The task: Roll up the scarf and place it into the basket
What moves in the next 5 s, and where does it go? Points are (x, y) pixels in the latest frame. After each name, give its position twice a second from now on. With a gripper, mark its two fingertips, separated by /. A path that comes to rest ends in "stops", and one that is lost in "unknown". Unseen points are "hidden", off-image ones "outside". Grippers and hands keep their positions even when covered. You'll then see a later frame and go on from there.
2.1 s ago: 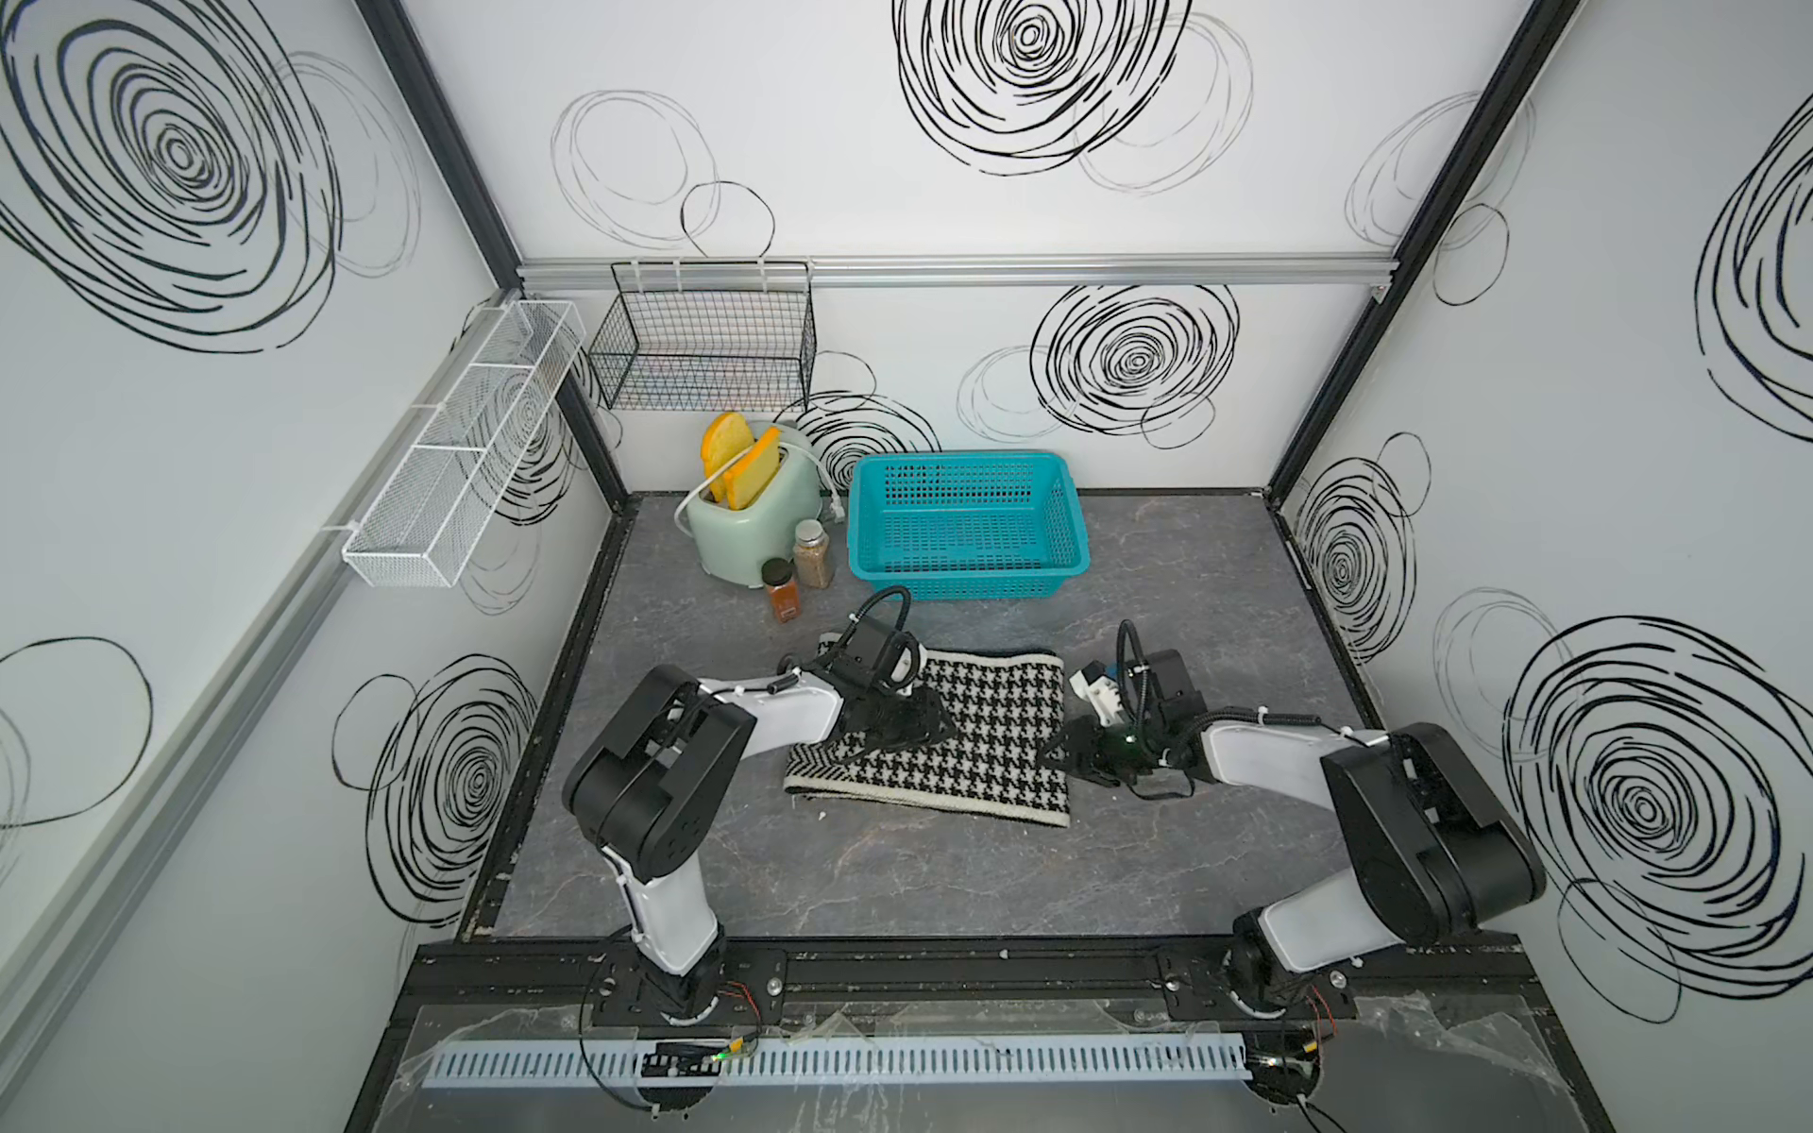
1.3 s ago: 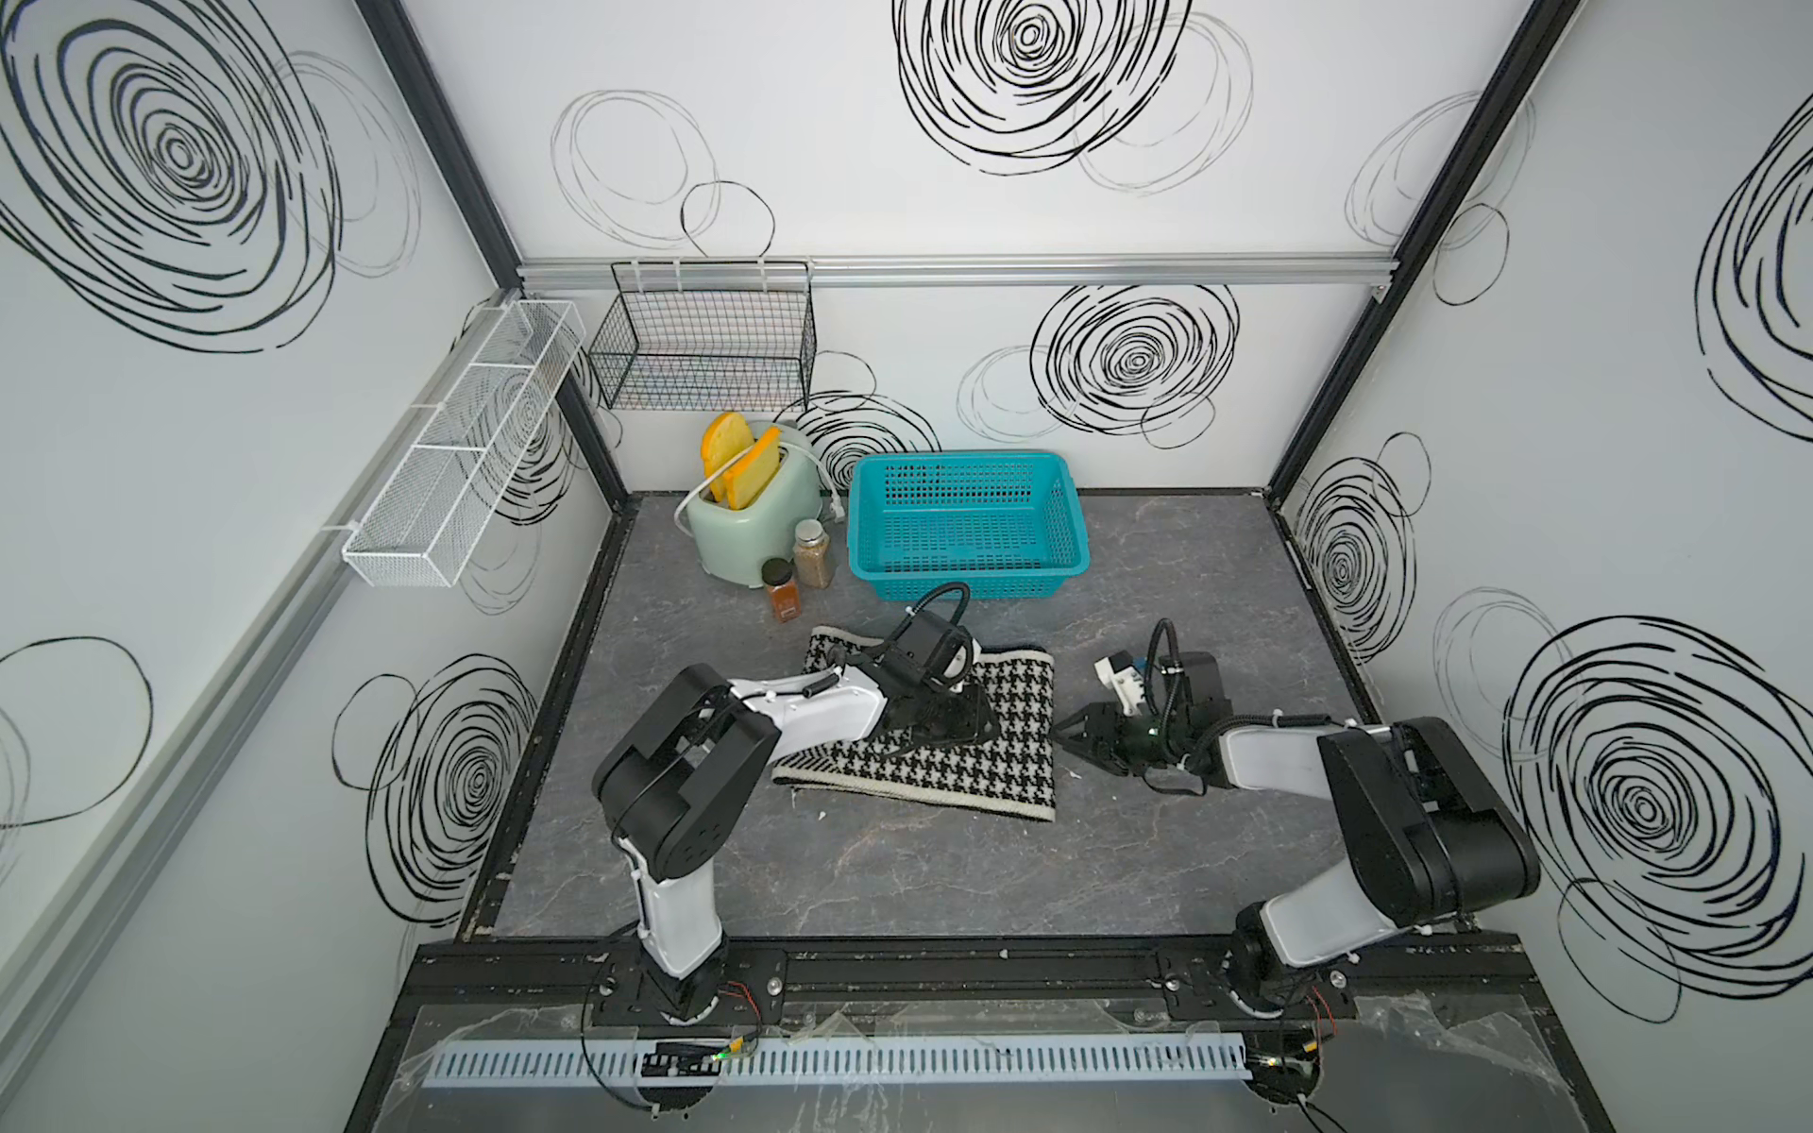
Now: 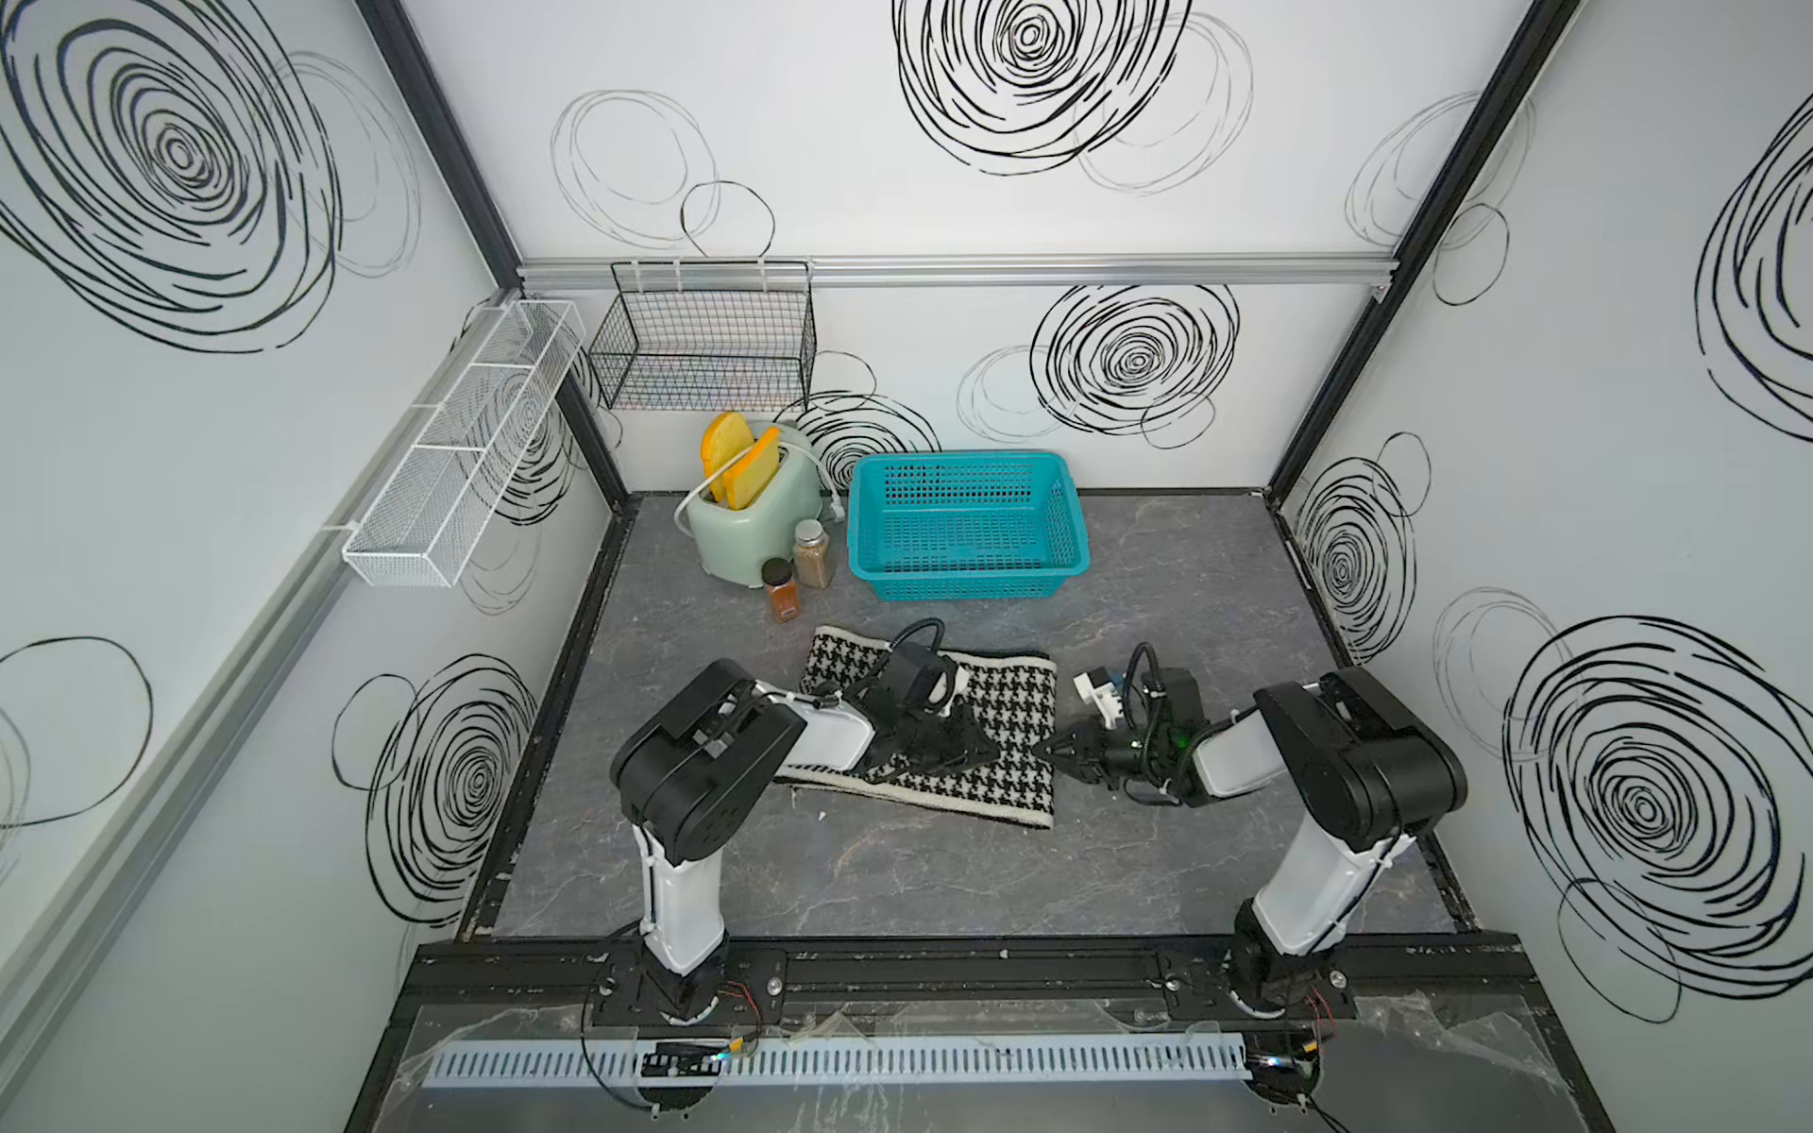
black and white houndstooth scarf: (929, 728) (960, 728) (968, 722) (961, 726) (952, 731) stops
left gripper: (992, 759)/(997, 745) (1017, 762)/(1023, 748) (1010, 742)/(1015, 728) (1003, 744)/(1008, 730) (967, 745)/(973, 731) (991, 713)/(997, 699) (1022, 693)/(1028, 679) (997, 688)/(1003, 674) stops
right gripper: (1037, 745)/(1042, 756) (1068, 697)/(1074, 711) (1058, 690)/(1064, 704) (1030, 704)/(1036, 718) (1011, 721)/(1017, 736) (1006, 725)/(1011, 739) (1004, 728)/(1010, 742) (994, 746)/(1000, 761) (1014, 734)/(1021, 748) (1049, 697)/(1056, 711) (1028, 724)/(1033, 738)

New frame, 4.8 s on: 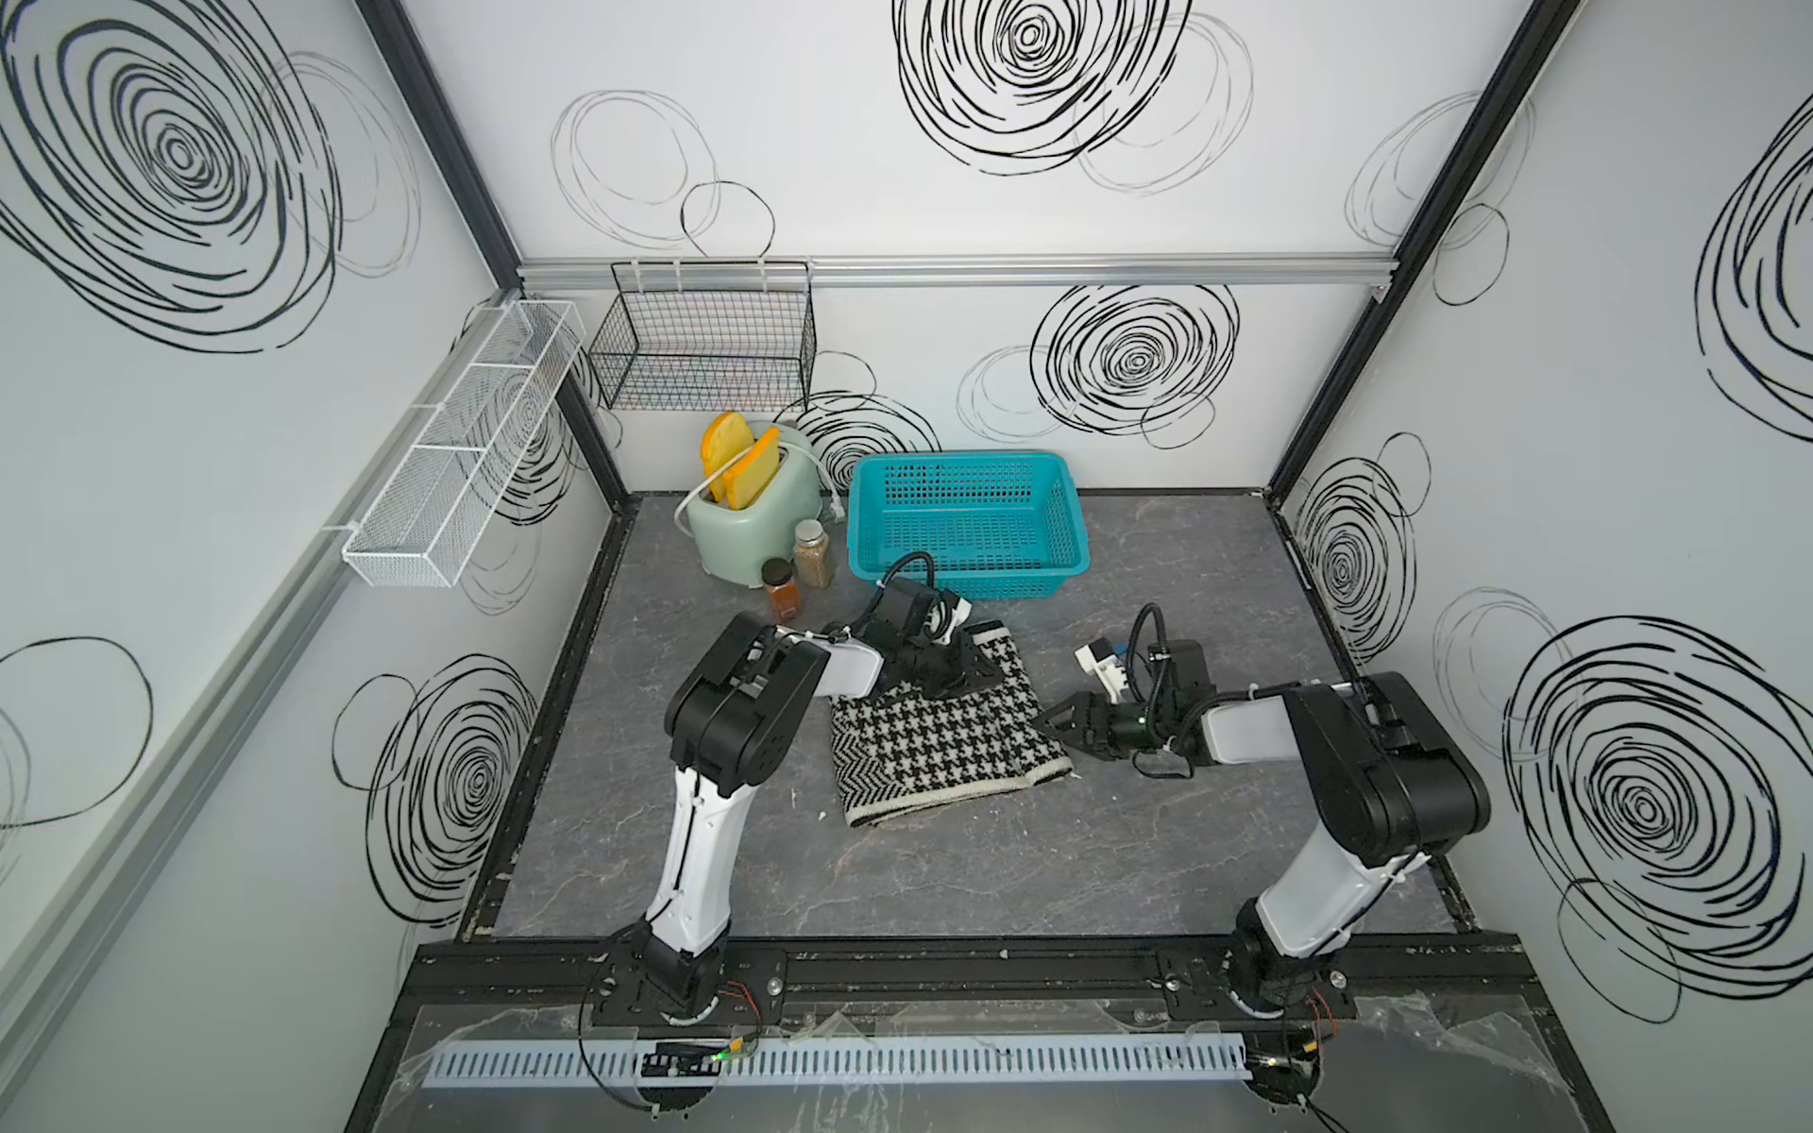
left gripper: (994, 685)/(1000, 671) (986, 685)/(992, 671) (983, 683)/(989, 668) (977, 657)/(986, 640) (938, 631)/(946, 617) (923, 624)/(930, 612) (972, 668)/(977, 657) (962, 680)/(968, 669) (956, 685)/(961, 671) (955, 685)/(960, 671) (959, 667)/(965, 655)
right gripper: (1037, 719)/(1042, 734) (1014, 731)/(1020, 745) (1020, 728)/(1025, 742) (1045, 736)/(1057, 751) (950, 766)/(962, 782) (881, 787)/(892, 804) (881, 787)/(892, 804) (907, 757)/(914, 776) (976, 737)/(981, 752) (973, 765)/(979, 780) (960, 771)/(965, 785)

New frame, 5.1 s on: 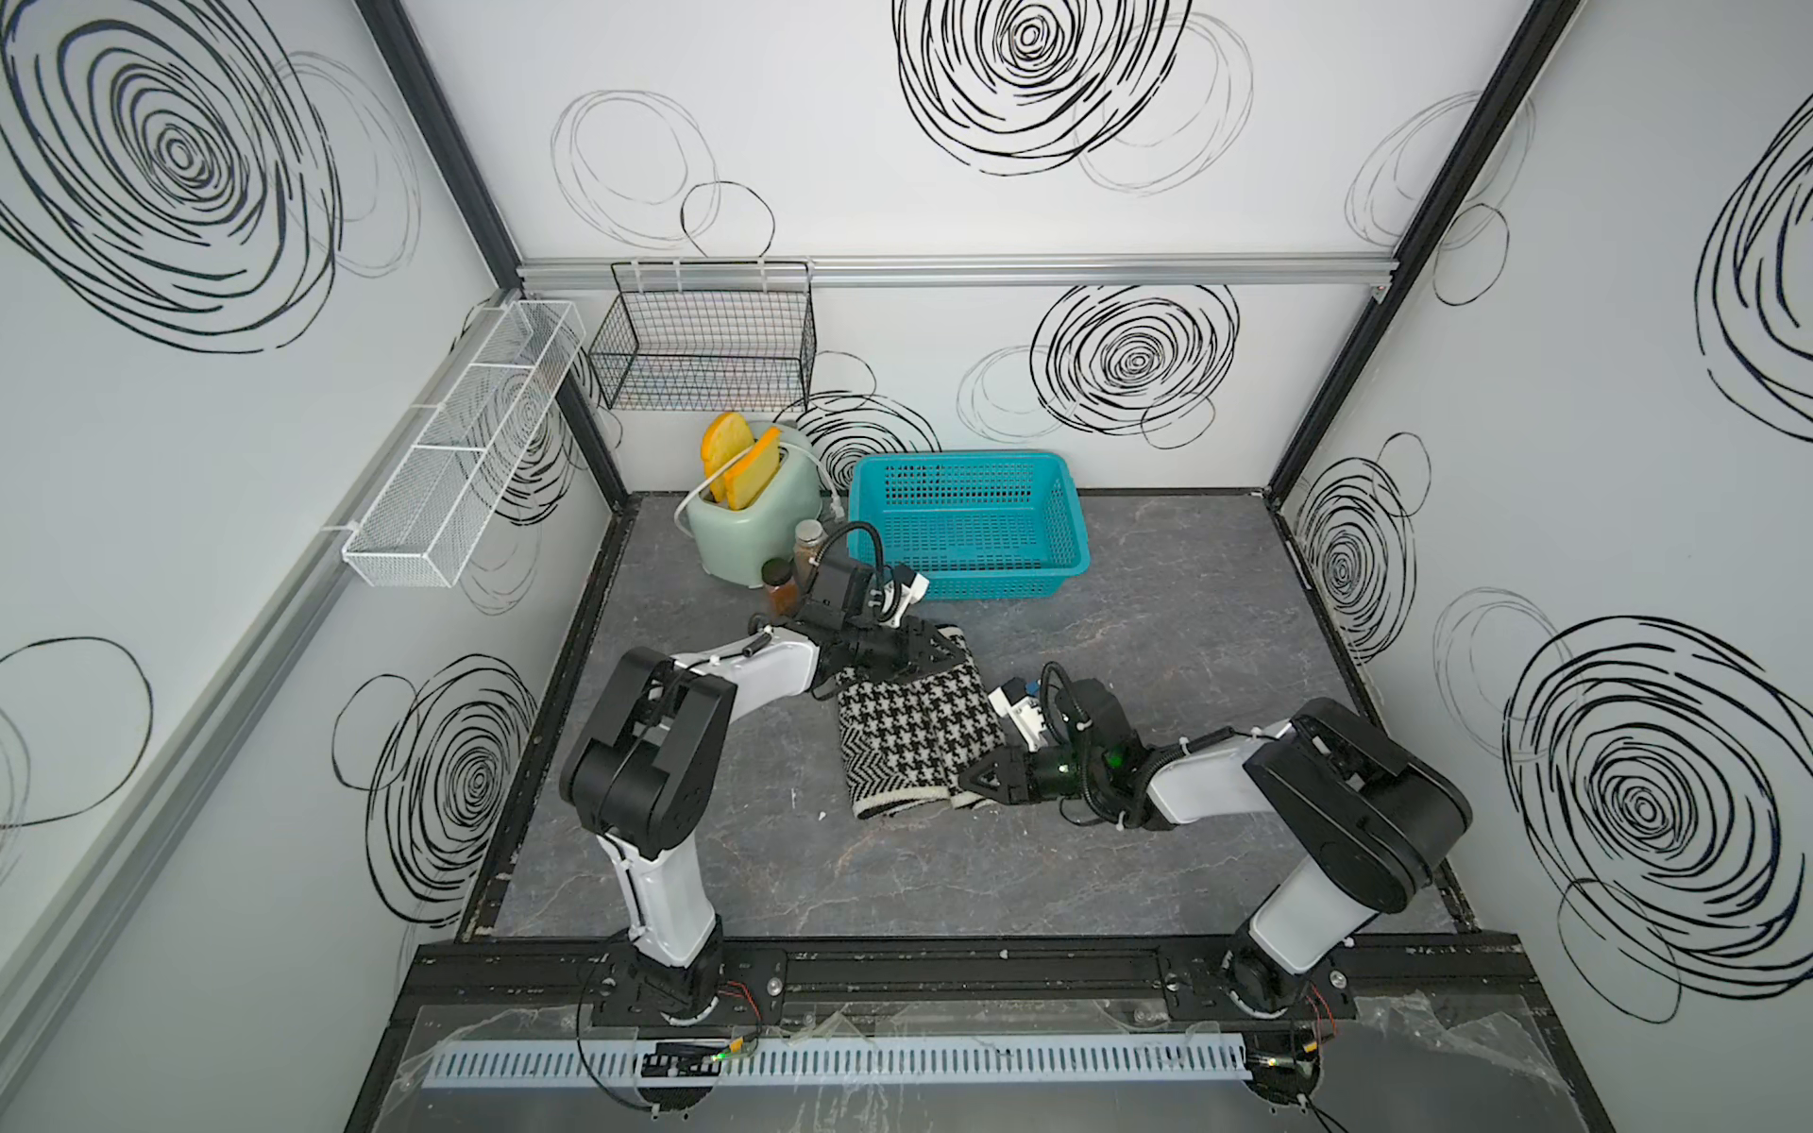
black and white houndstooth scarf: (918, 725) (918, 722) (921, 719) (918, 719) (920, 723) (946, 717) (972, 697) (942, 687) (910, 687) (889, 694) (886, 697)
left gripper: (960, 663)/(966, 651) (966, 705)/(972, 691) (960, 702)/(966, 688) (949, 705)/(955, 691) (952, 710)/(958, 696) (944, 695)/(950, 679) (911, 661)/(918, 646) (871, 644)/(879, 628) (885, 624)/(894, 609) (929, 615)/(938, 603) (911, 652)/(919, 640)
right gripper: (957, 770)/(963, 785) (955, 765)/(960, 779) (1003, 728)/(1009, 742) (977, 728)/(983, 742) (978, 733)/(984, 747) (1001, 733)/(1009, 747) (1008, 727)/(1020, 742) (927, 740)/(941, 757) (865, 749)/(879, 768) (841, 749)/(855, 768) (839, 754)/(853, 774)

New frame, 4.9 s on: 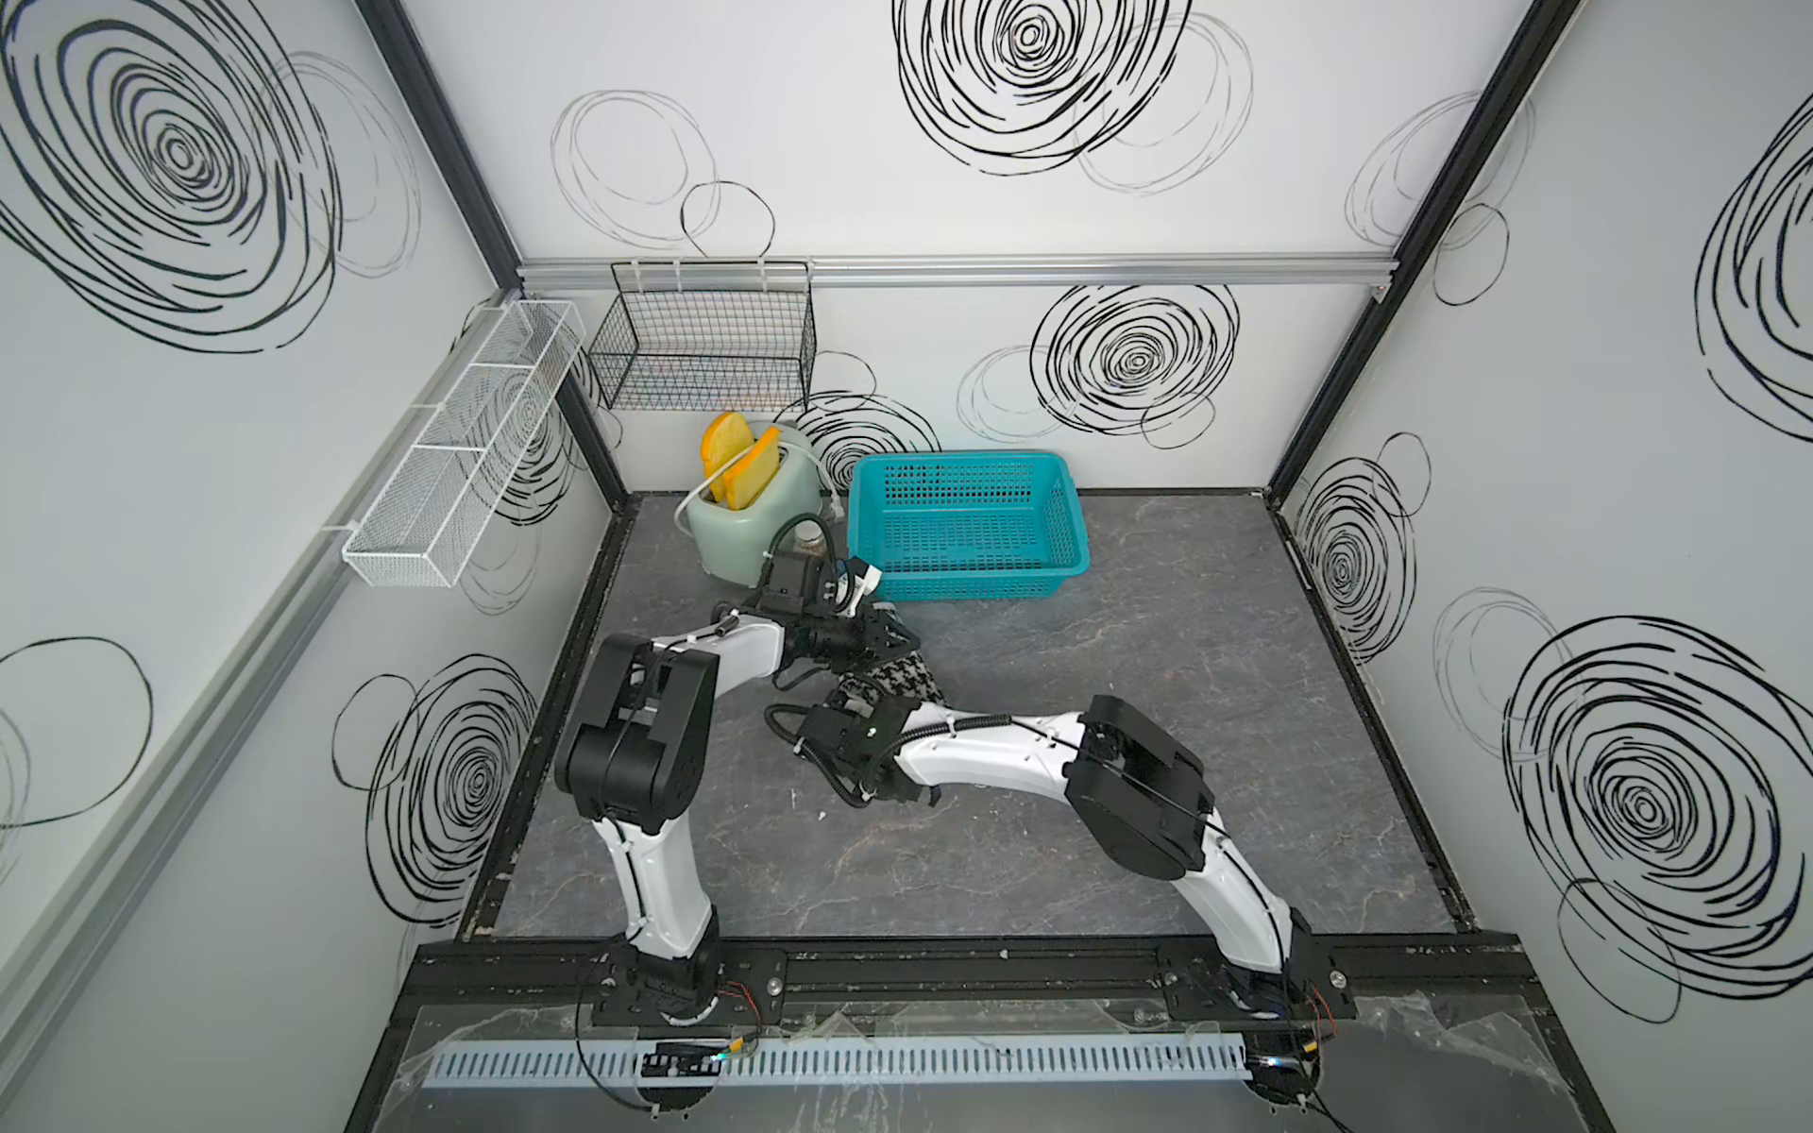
black and white houndstooth scarf: (887, 697) (884, 697) (885, 700) (884, 698) (884, 693) (884, 688) (885, 685) (889, 683) (889, 685) (915, 629) (972, 456)
left gripper: (912, 651)/(921, 640) (901, 654)/(906, 640) (892, 657)/(898, 643) (896, 653)/(902, 639) (885, 653)/(890, 638) (862, 668)/(865, 651) (866, 689)/(869, 672) (873, 691)/(875, 674) (873, 691)/(875, 674) (904, 643)/(904, 626) (969, 465)/(969, 450)
right gripper: (836, 753)/(850, 773) (858, 759)/(873, 776) (891, 726)/(899, 742) (874, 737)/(882, 750) (879, 741)/(887, 753) (885, 733)/(893, 747) (887, 730)/(896, 744) (895, 719)/(904, 736) (914, 683)/(927, 711) (969, 592)/(1000, 626) (1065, 629)/(1099, 674)

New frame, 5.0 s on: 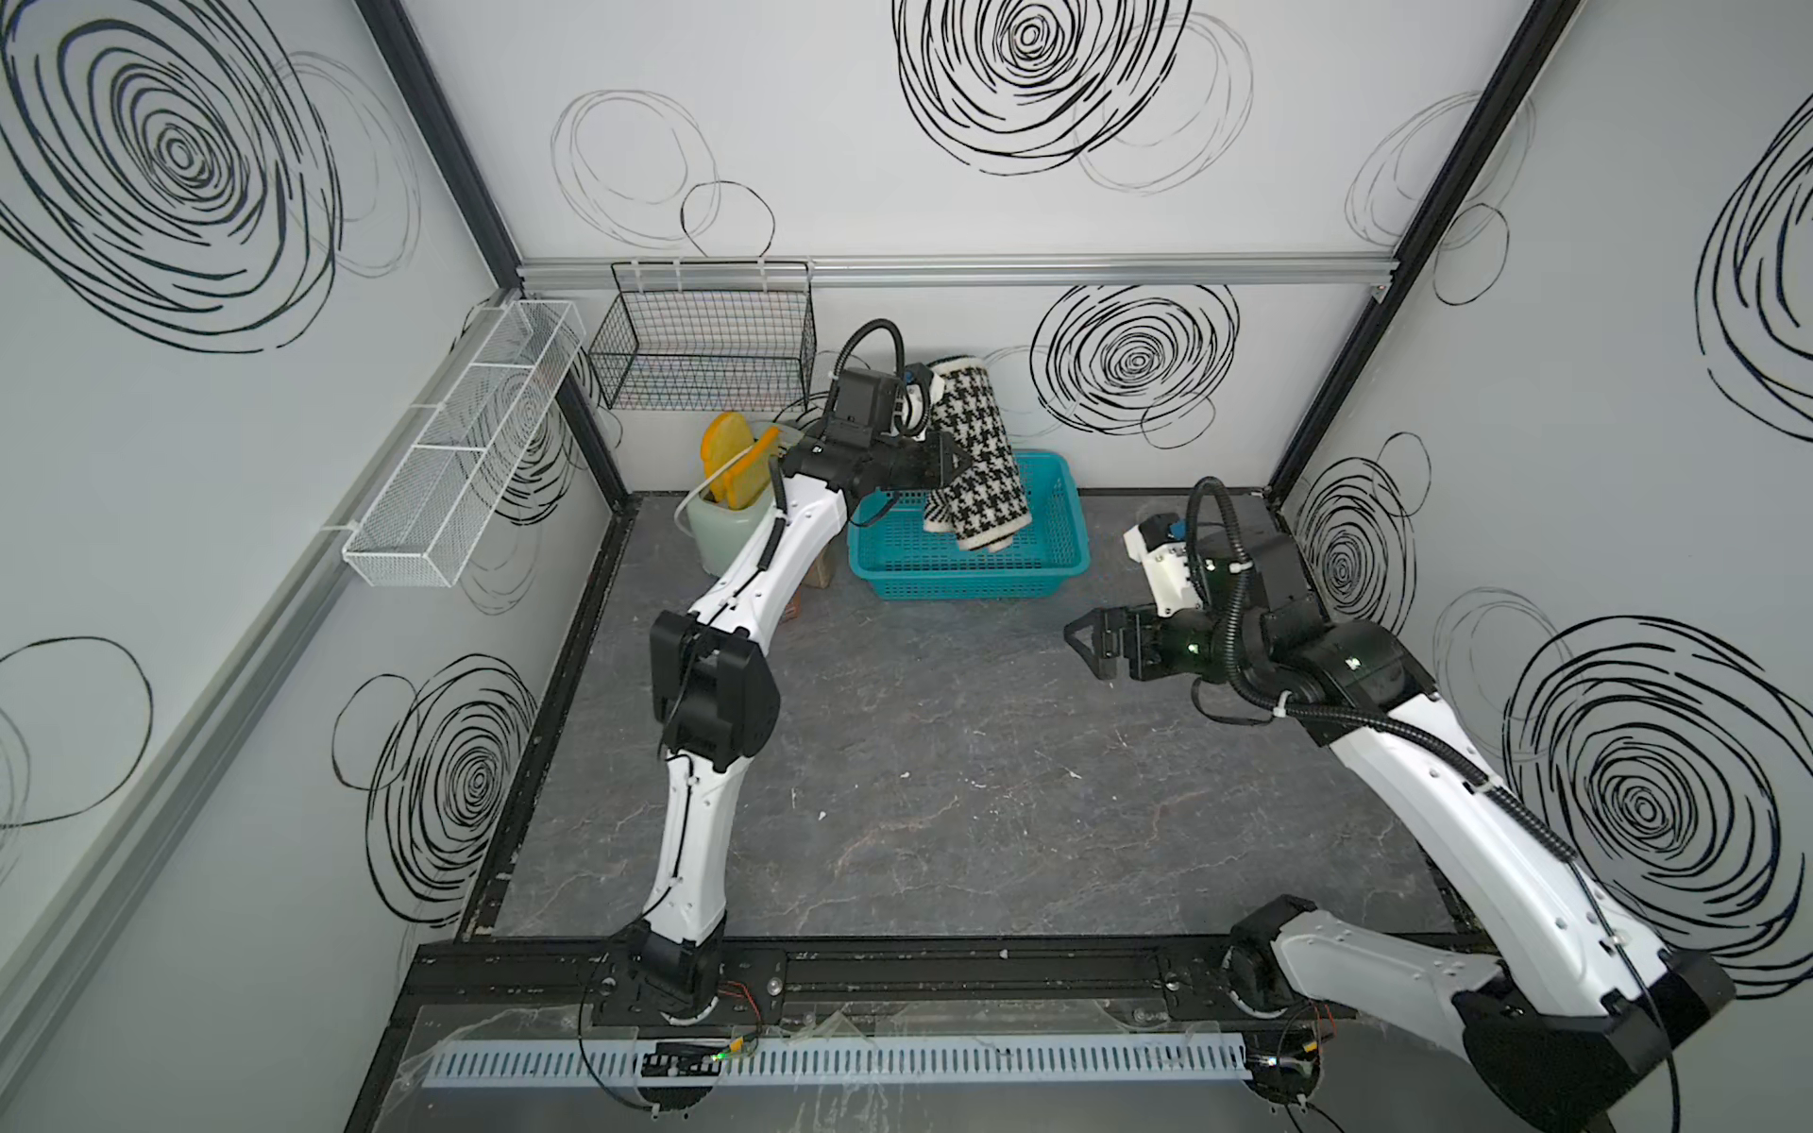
black and white houndstooth scarf: (972, 456) (949, 510) (937, 517) (937, 521) (933, 542) (911, 558) (884, 562) (935, 581) (961, 581) stops
teal plastic basket: (966, 524) (966, 524) (966, 524) (966, 524) (966, 542) (960, 561) (961, 563) (969, 571) (980, 578) (977, 578) (958, 587)
left gripper: (969, 465)/(969, 450) (943, 510)/(946, 493) (922, 524)/(925, 507) (920, 529)/(923, 512) (921, 543)/(926, 526) (904, 548)/(910, 531) (885, 539)/(893, 523) (940, 577)/(954, 568) (949, 583)/(963, 575) (950, 584)/(964, 575) (963, 593)/(977, 584)
right gripper: (1065, 629)/(1099, 674) (1091, 649)/(1119, 691) (1102, 653)/(1131, 693) (1107, 652)/(1135, 689) (1103, 645)/(1134, 684) (1107, 628)/(1139, 672) (1116, 625)/(1150, 674) (1117, 615)/(1146, 662) (1113, 584)/(1131, 611) (1072, 587)/(1095, 610) (1050, 608)/(1074, 627)

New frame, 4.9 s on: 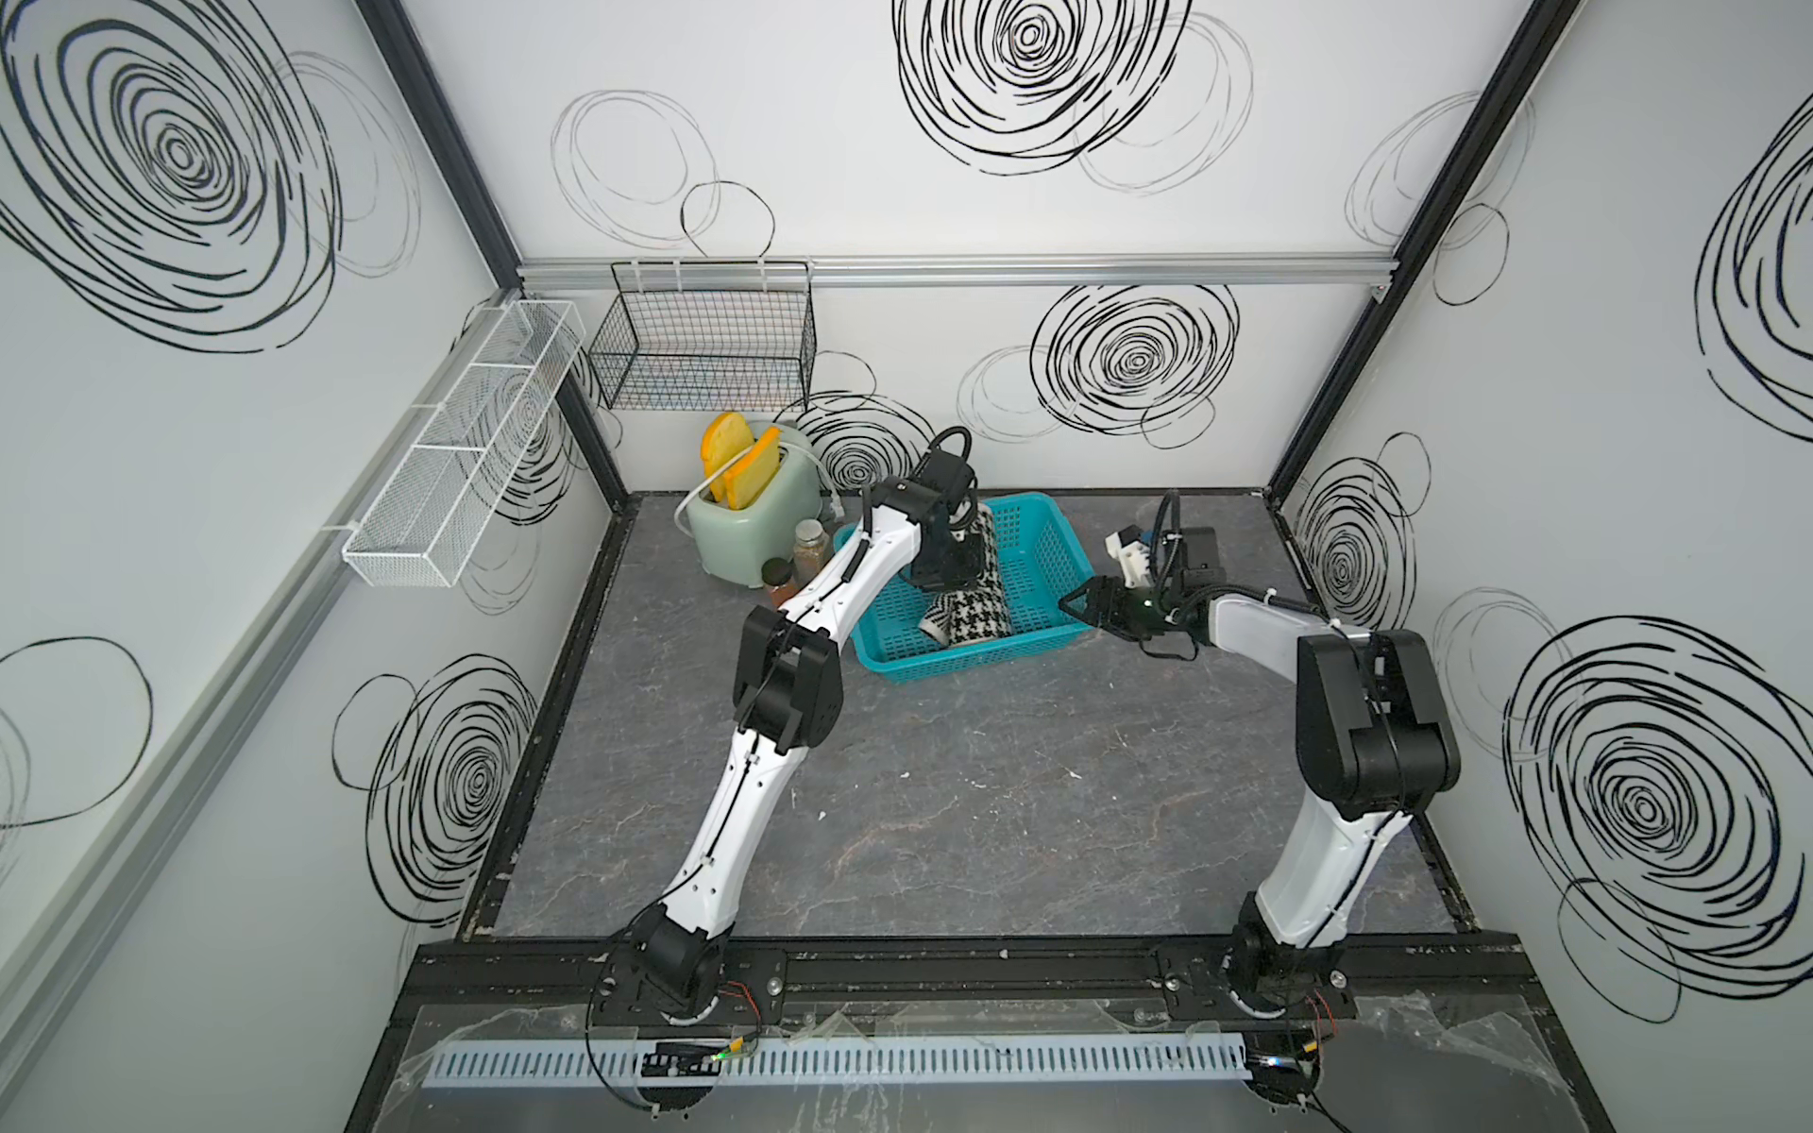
teal plastic basket: (969, 581) (929, 603) stops
left gripper: (960, 589)/(974, 581) (972, 603)/(986, 595) (980, 615)/(994, 606) (966, 598)/(978, 575) (1049, 588)/(1054, 569) (1005, 611)/(1012, 594) (979, 599)/(988, 582) (968, 575)/(976, 558) (945, 595)/(949, 578) (938, 571)/(943, 552) (933, 600)/(936, 578)
right gripper: (1060, 600)/(1085, 620) (1025, 629)/(1045, 646) (1028, 643)/(1051, 660) (1059, 629)/(1079, 651) (1070, 626)/(1090, 649) (1062, 628)/(1082, 649) (1051, 621)/(1071, 640) (1041, 610)/(1061, 630) (1035, 611)/(1057, 631) stops

